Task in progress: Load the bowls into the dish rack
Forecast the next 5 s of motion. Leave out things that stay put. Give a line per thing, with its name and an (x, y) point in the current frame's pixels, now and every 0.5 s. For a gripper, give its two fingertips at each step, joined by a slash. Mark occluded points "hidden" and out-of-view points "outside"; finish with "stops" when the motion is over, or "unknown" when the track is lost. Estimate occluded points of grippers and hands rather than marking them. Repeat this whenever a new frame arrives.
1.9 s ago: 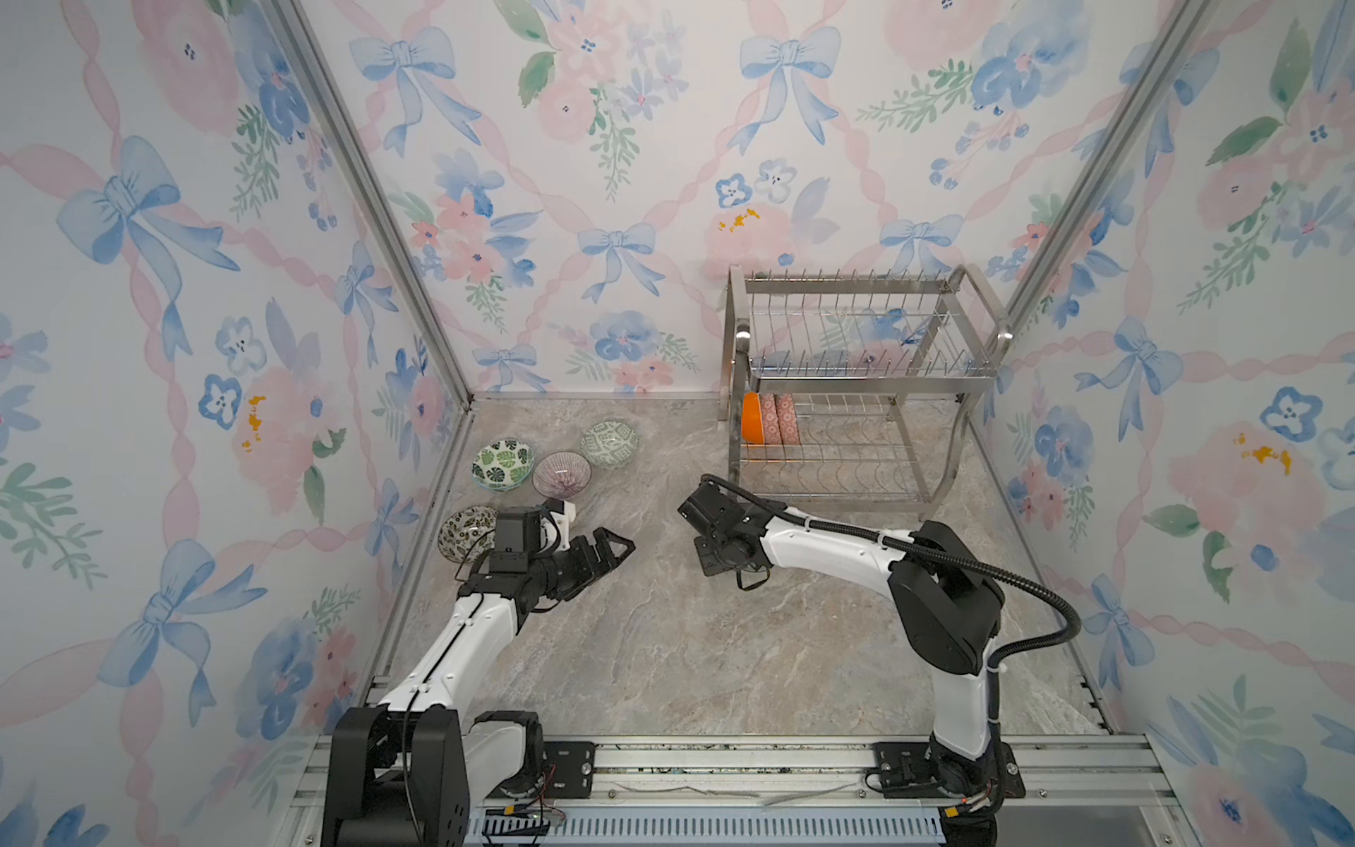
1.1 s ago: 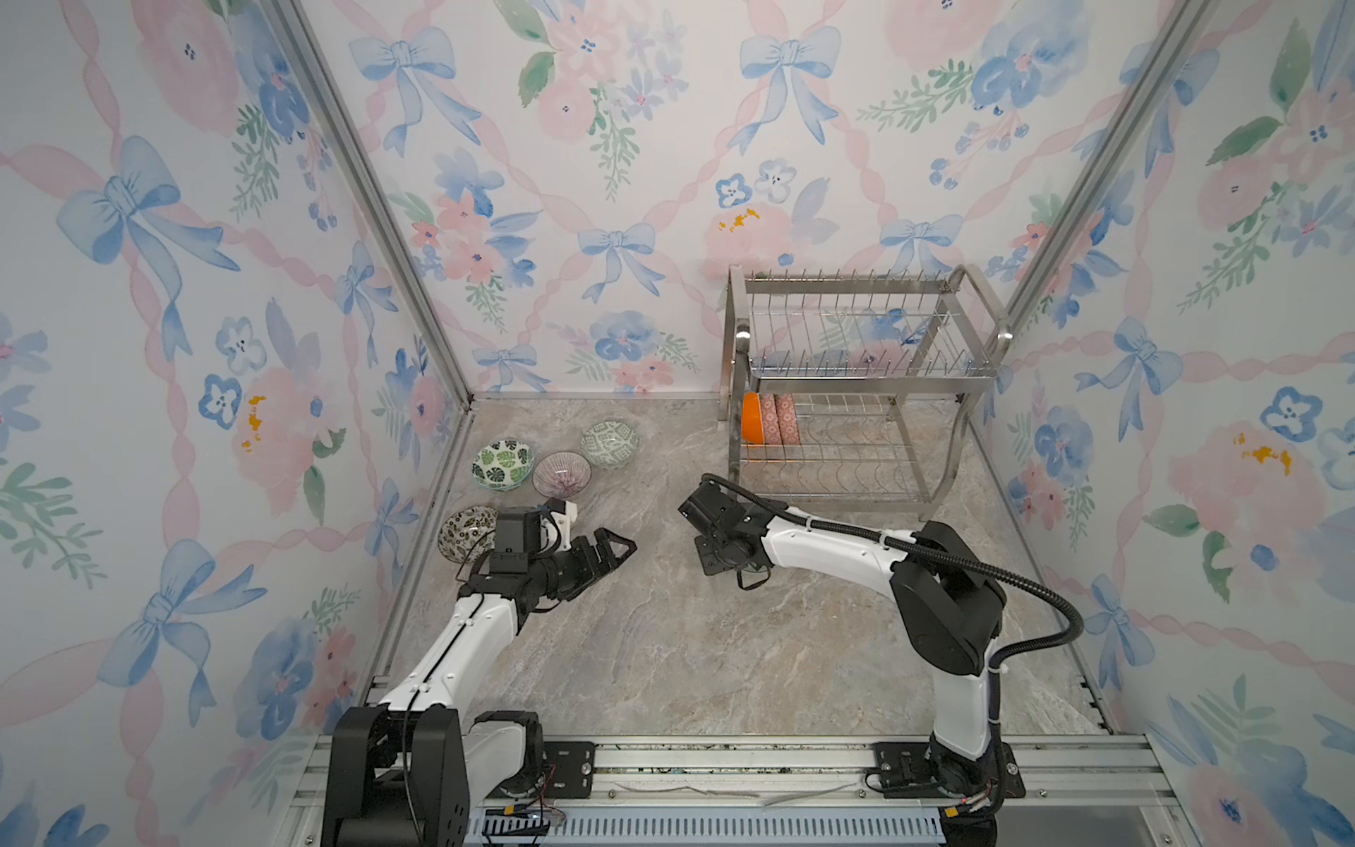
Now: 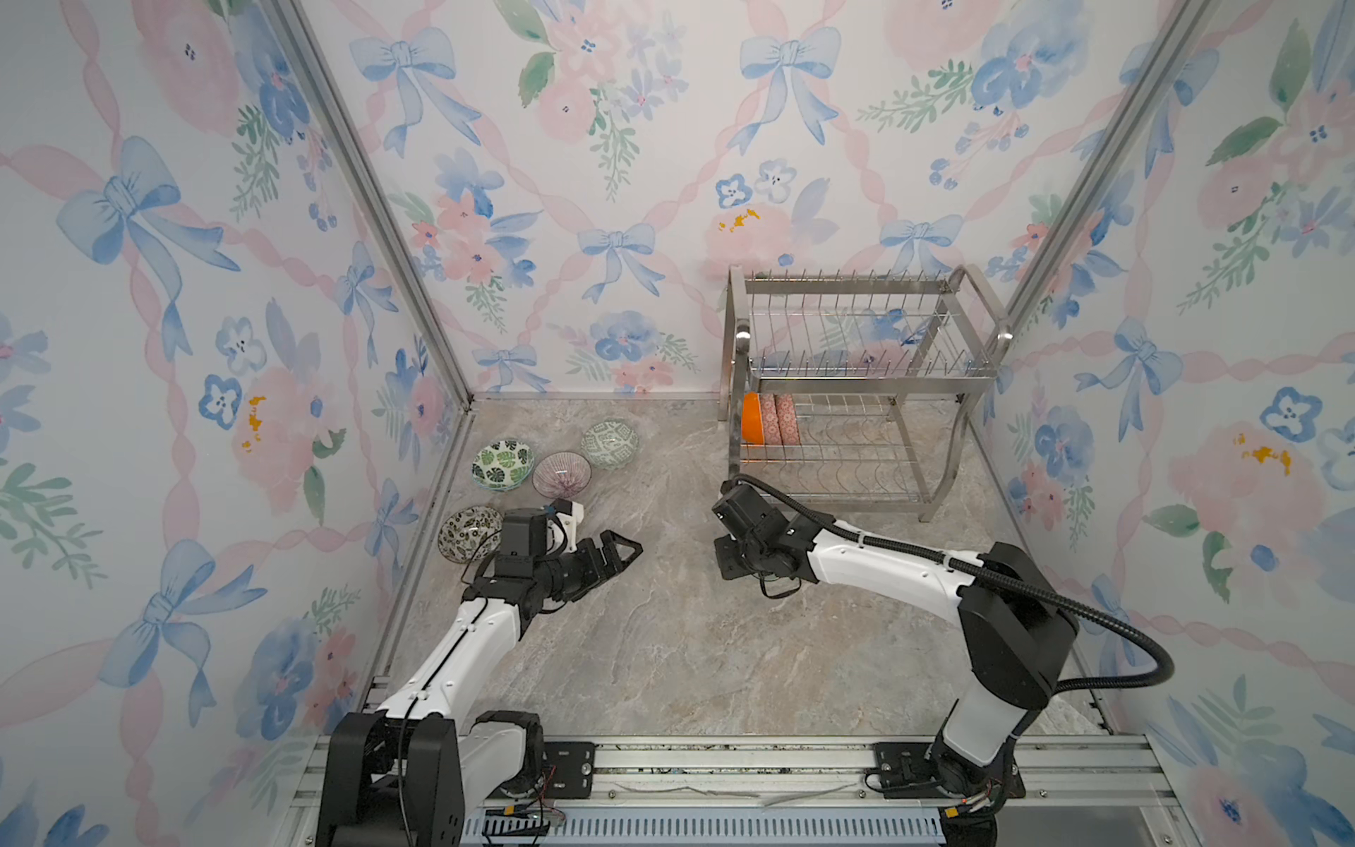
plain pale green bowl: hidden hidden (857, 479) (862, 459) (844, 443) (824, 430) (818, 420) (812, 416) stops
robot's left gripper: (609, 571)/(641, 549) (642, 539)/(682, 531) (699, 504)/(748, 515) (732, 477)/(783, 497) (744, 470)/(794, 495) (750, 471)/(798, 499) (750, 471)/(798, 500) (761, 451)/(807, 483) stops
robot's right gripper: (728, 552)/(733, 551) (792, 509)/(797, 509) (833, 475)/(837, 476) (838, 463)/(842, 464) (828, 438)/(831, 438) (814, 422)/(816, 423) (816, 407)/(818, 408) (810, 400)/(811, 401) (804, 401)/(804, 402) stops

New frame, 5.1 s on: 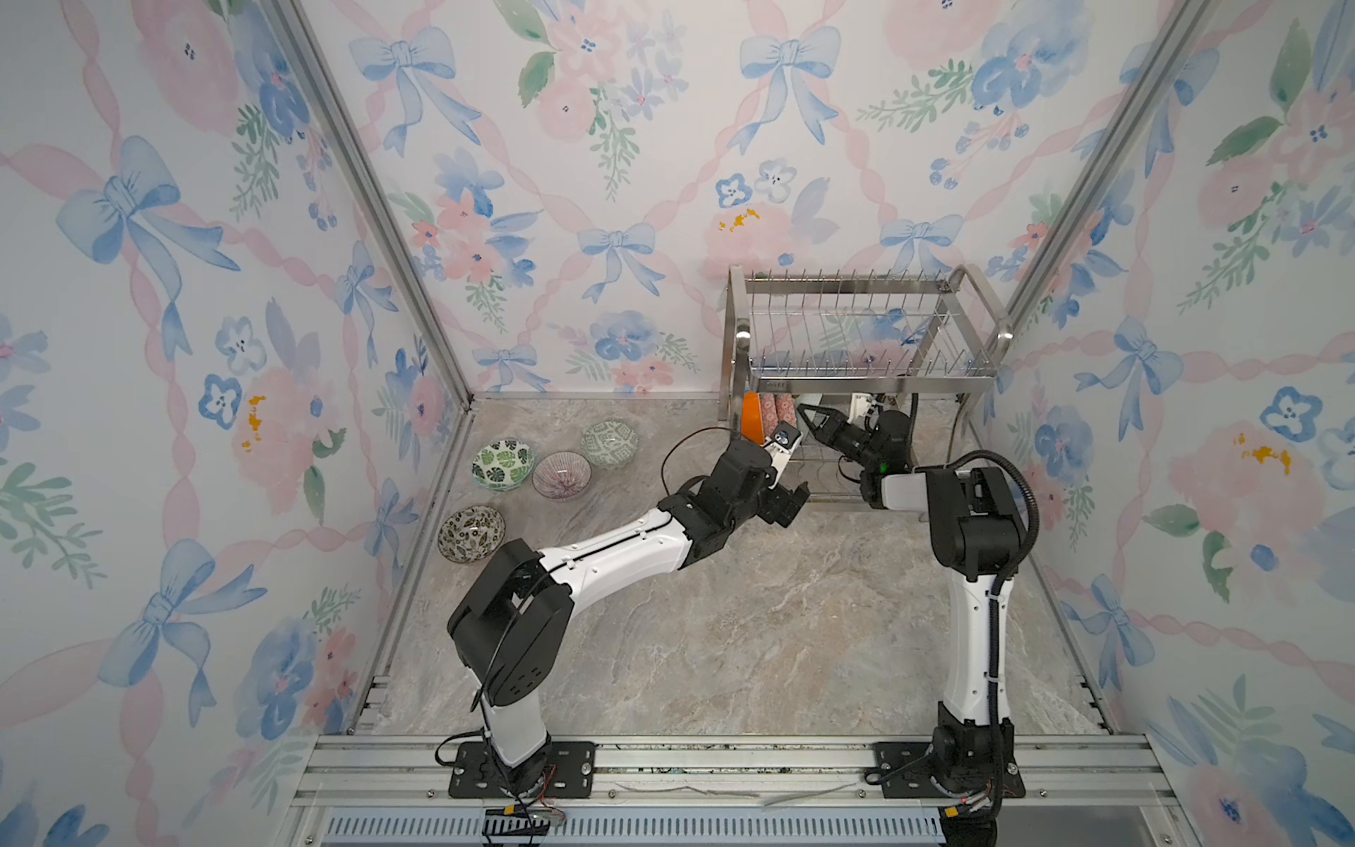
robot's left gripper: (760, 452)/(805, 485) (759, 453)/(805, 485) (758, 454)/(804, 486) (758, 455)/(804, 487) (757, 457)/(802, 489) (756, 457)/(802, 489) (752, 458)/(799, 490) (739, 465)/(786, 496) (724, 468)/(774, 498) (703, 471)/(757, 497) (644, 481)/(699, 492)
robot's right gripper: (800, 407)/(801, 407) (799, 410)/(800, 411) (797, 413)/(800, 414) (797, 416)/(801, 417) (799, 418)/(805, 420) (805, 422)/(812, 425) (810, 424)/(820, 429) (815, 427)/(827, 433) (818, 438)/(836, 445) (799, 450)/(833, 450) (794, 484)/(845, 477)

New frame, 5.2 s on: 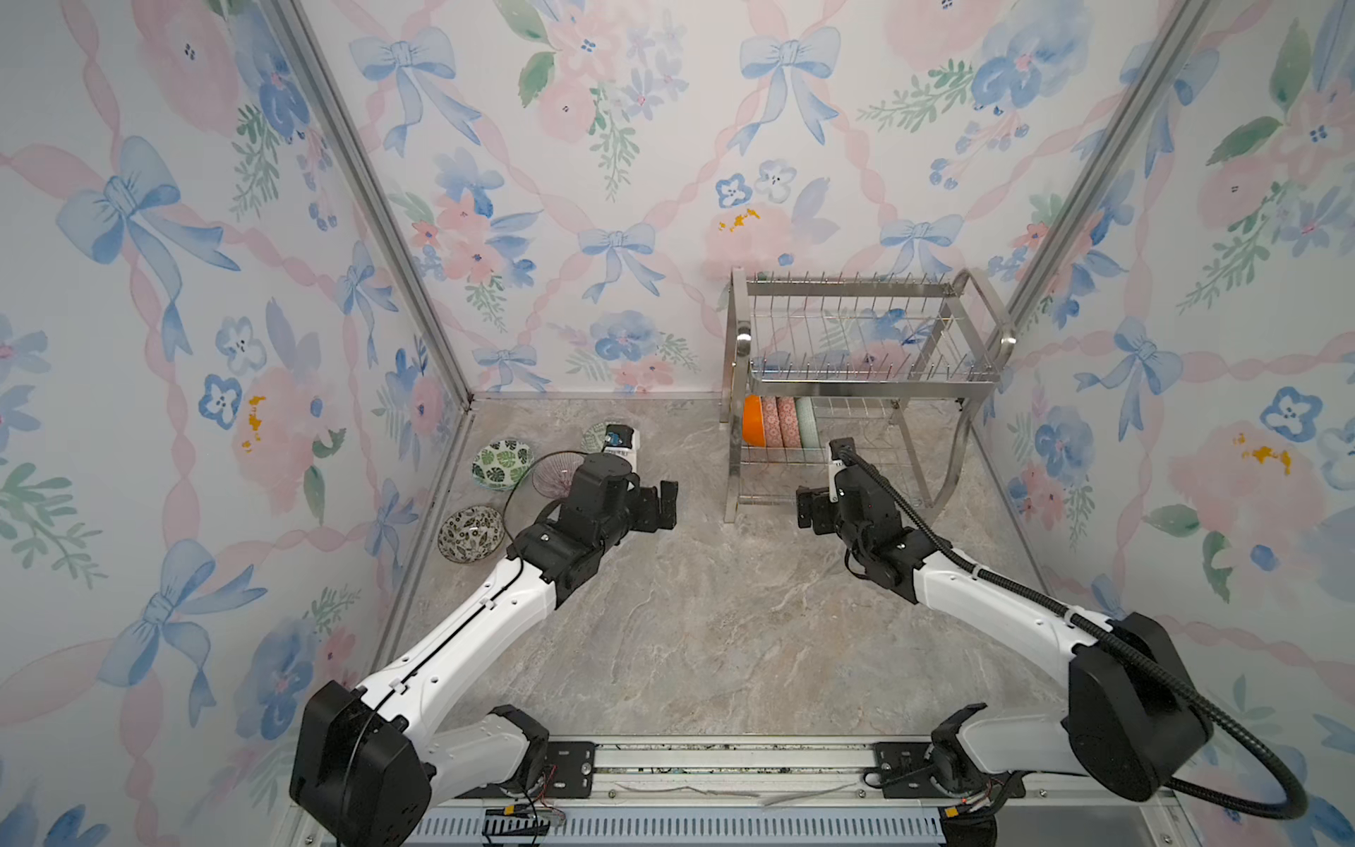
plain pale green bowl: (807, 421) (807, 421) (807, 421) (807, 421) (807, 421) (808, 421) (794, 424) (772, 424) (760, 420) stops
two-tier metal dish rack: (862, 390) (862, 390) (862, 390) (862, 390) (862, 390) (863, 388) (846, 392) (820, 393) (804, 388) stops
robot's left gripper: (623, 482)/(678, 487) (634, 500)/(685, 501) (670, 487)/(718, 486) (720, 463)/(765, 463) (732, 456)/(750, 456) (737, 454)/(746, 455) (716, 459)/(725, 459) (691, 457)/(700, 457) (681, 453)/(690, 453) (648, 446)/(697, 441) (623, 471)/(674, 466)
robot's right gripper: (800, 490)/(853, 482) (794, 494)/(846, 490) (861, 486)/(916, 496) (931, 494)/(982, 520) (941, 474)/(983, 506) (933, 451)/(972, 477) (909, 449)/(943, 468) (877, 441)/(906, 454) (868, 440)/(894, 451) (867, 444)/(901, 459) (853, 471)/(894, 486)

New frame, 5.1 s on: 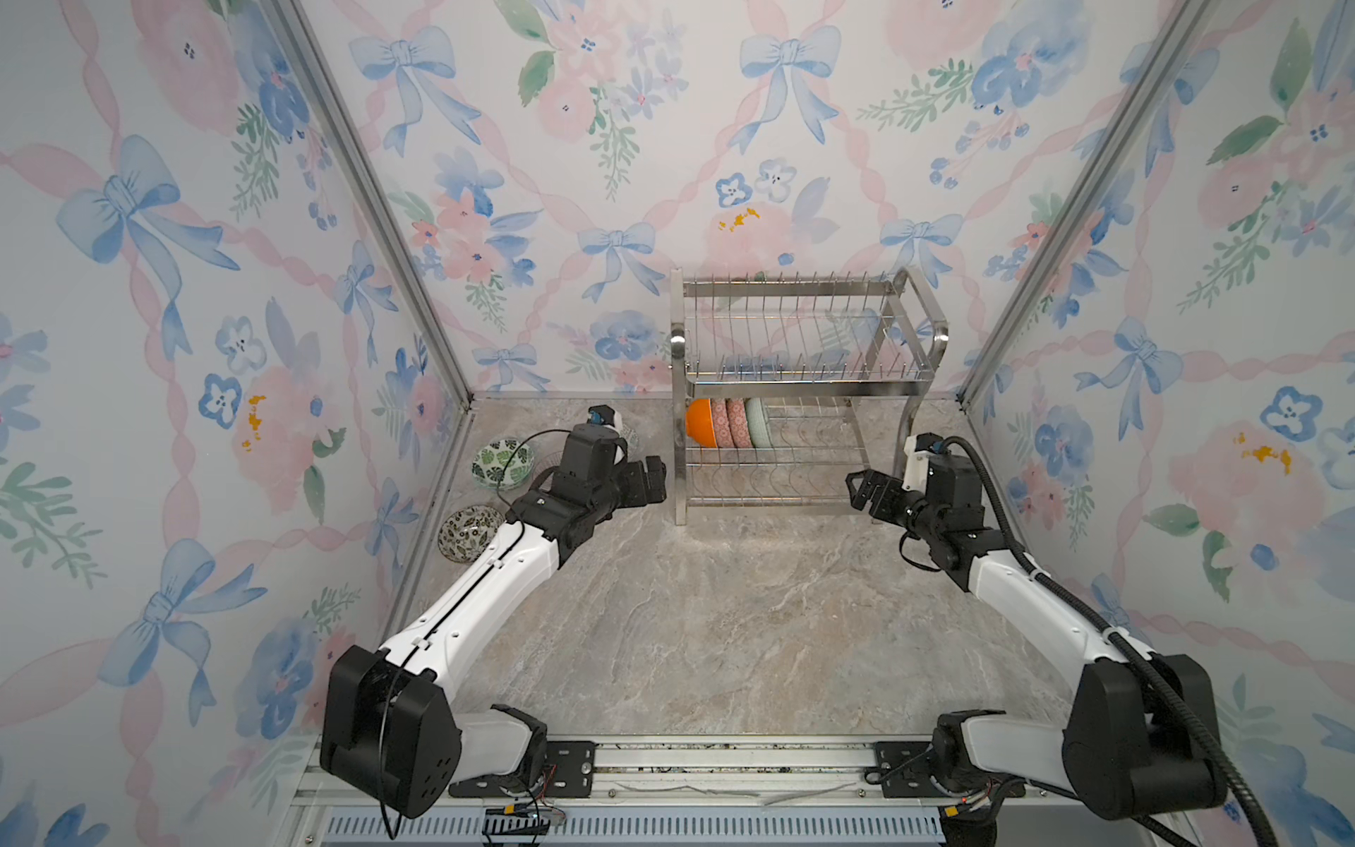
green and white geometric patterned bowl: (610, 443) (610, 443) (610, 443) (610, 443) (610, 443) (620, 443) (629, 447) (629, 472) (623, 505) (636, 544) (687, 572)
robot's left gripper: (612, 475)/(664, 469) (556, 495)/(603, 474) (584, 486)/(616, 450) (604, 486)/(624, 456) (609, 468)/(620, 451) (612, 467)/(615, 463) (615, 470)/(615, 469) (611, 484)/(612, 483) (597, 523)/(599, 522) (607, 563)/(609, 562) (657, 580)/(658, 580)
robot's right gripper: (847, 479)/(889, 493) (790, 506)/(837, 505) (771, 507)/(819, 502) (771, 508)/(819, 503) (781, 509)/(828, 506) (796, 505)/(842, 504) (796, 504)/(842, 503) (790, 504)/(837, 501) (774, 510)/(821, 499) (755, 522)/(800, 506) (754, 524)/(799, 506)

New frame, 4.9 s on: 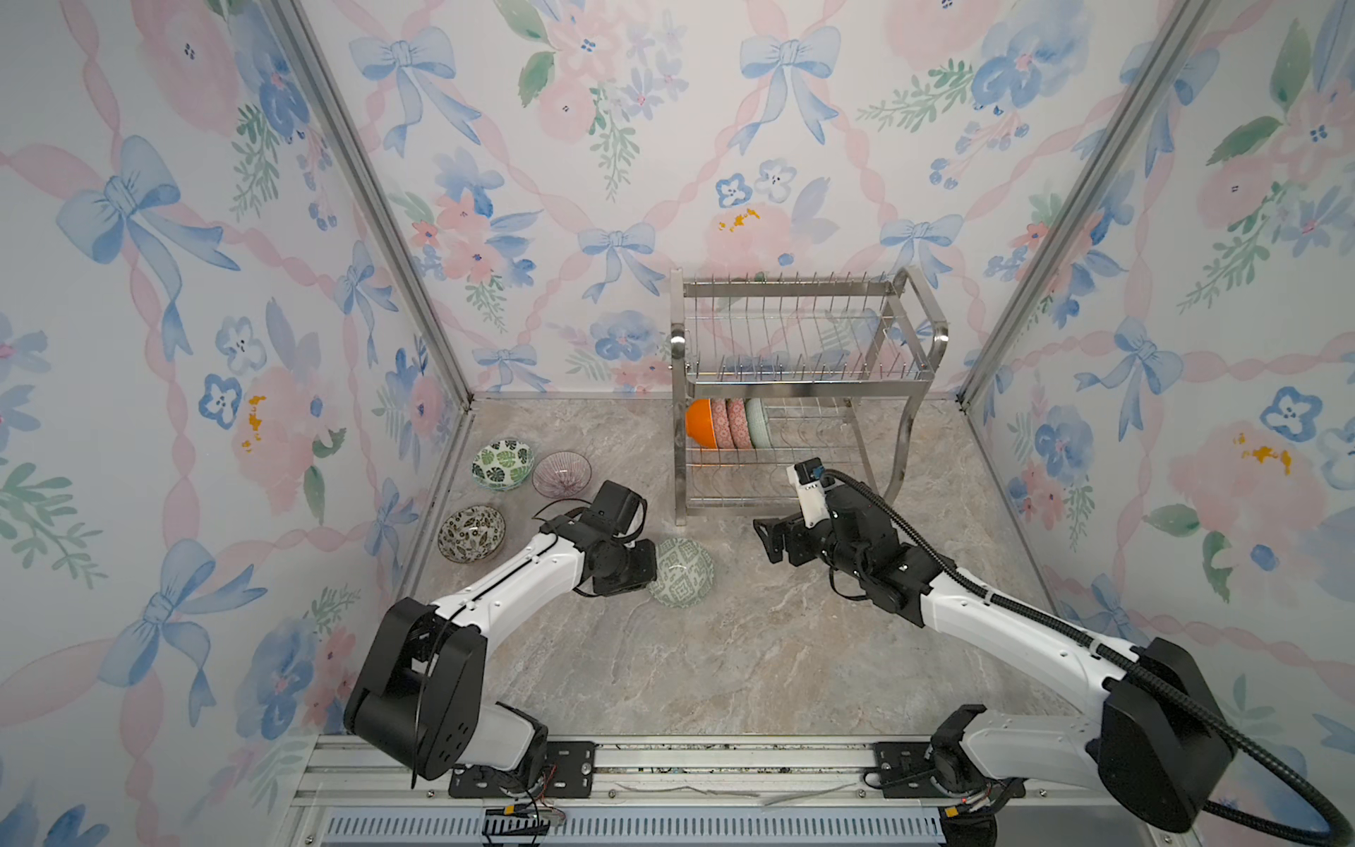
green and white geometric patterned bowl: (680, 572) (730, 572) (750, 575) (754, 568) (756, 565) (756, 565) (756, 565) (756, 565) hidden hidden hidden
robot's left gripper: (649, 580)/(650, 580) (700, 576)/(701, 576) (722, 574)/(723, 574) (721, 566)/(734, 566) (708, 549)/(735, 551) (652, 505)/(699, 503) (605, 521)/(655, 506) (609, 568)/(647, 545) (618, 580)/(651, 554) stops
robot's right gripper: (754, 524)/(799, 507) (763, 531)/(809, 514) (770, 533)/(816, 516) (773, 535)/(820, 519) (773, 536)/(820, 520) (770, 541)/(816, 526) (731, 557)/(777, 540) (703, 577)/(748, 558) (715, 578)/(739, 568) (725, 574)/(733, 571) (729, 566)/(733, 564)

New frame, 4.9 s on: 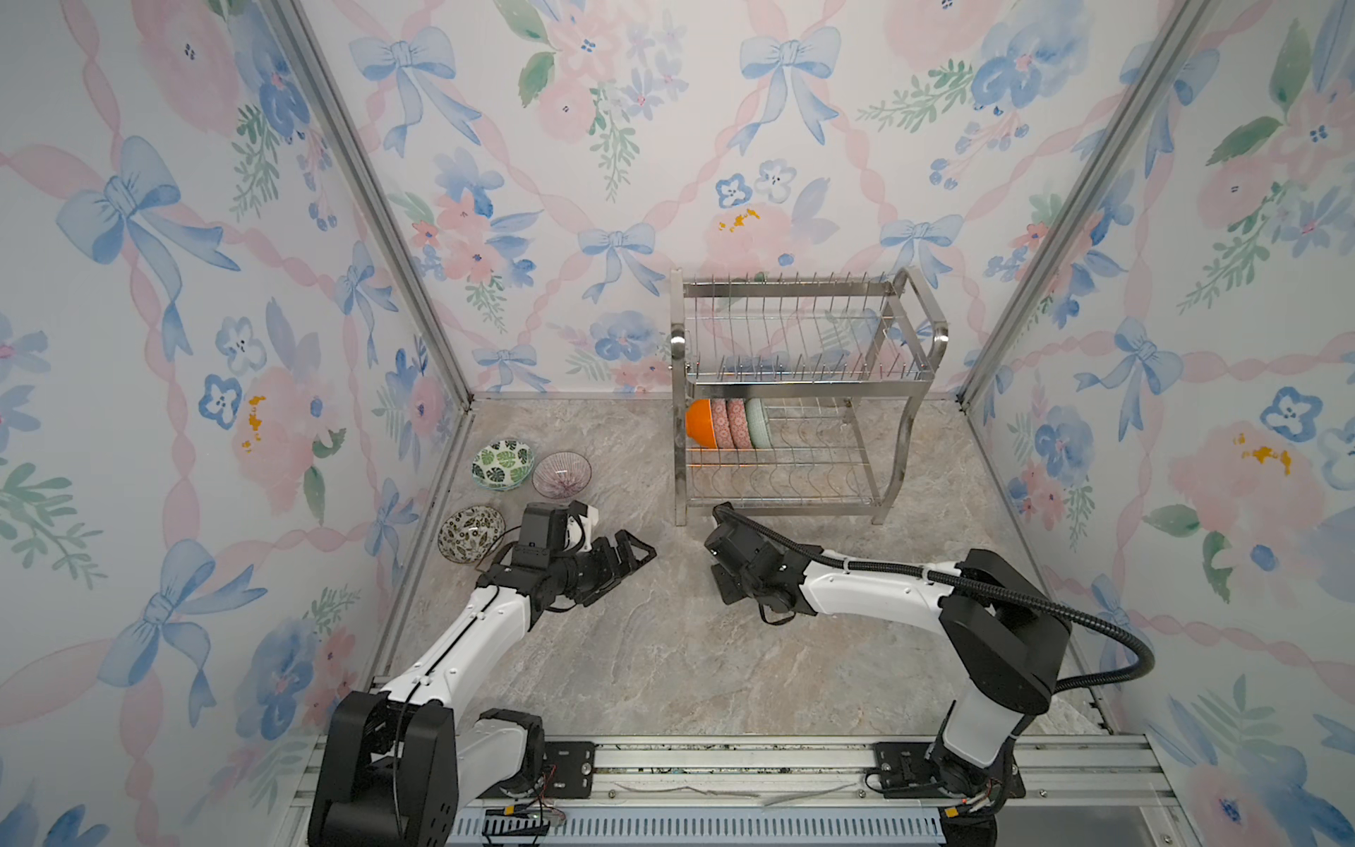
green and white geometric patterned bowl: hidden hidden hidden (811, 495) (817, 466) (809, 440) (800, 430) (790, 426) stops
robot's left gripper: (621, 579)/(654, 553) (626, 573)/(659, 549) (628, 556)/(663, 534) (648, 520)/(690, 511) (665, 486)/(714, 489) (677, 465)/(728, 473) (695, 457)/(746, 468) stops
robot's right gripper: (729, 566)/(734, 564) (736, 566)/(740, 565) (754, 542)/(758, 541) (781, 499)/(785, 499) (788, 467)/(791, 467) (783, 433)/(786, 434) (782, 421)/(784, 421) (772, 408)/(774, 409) stops

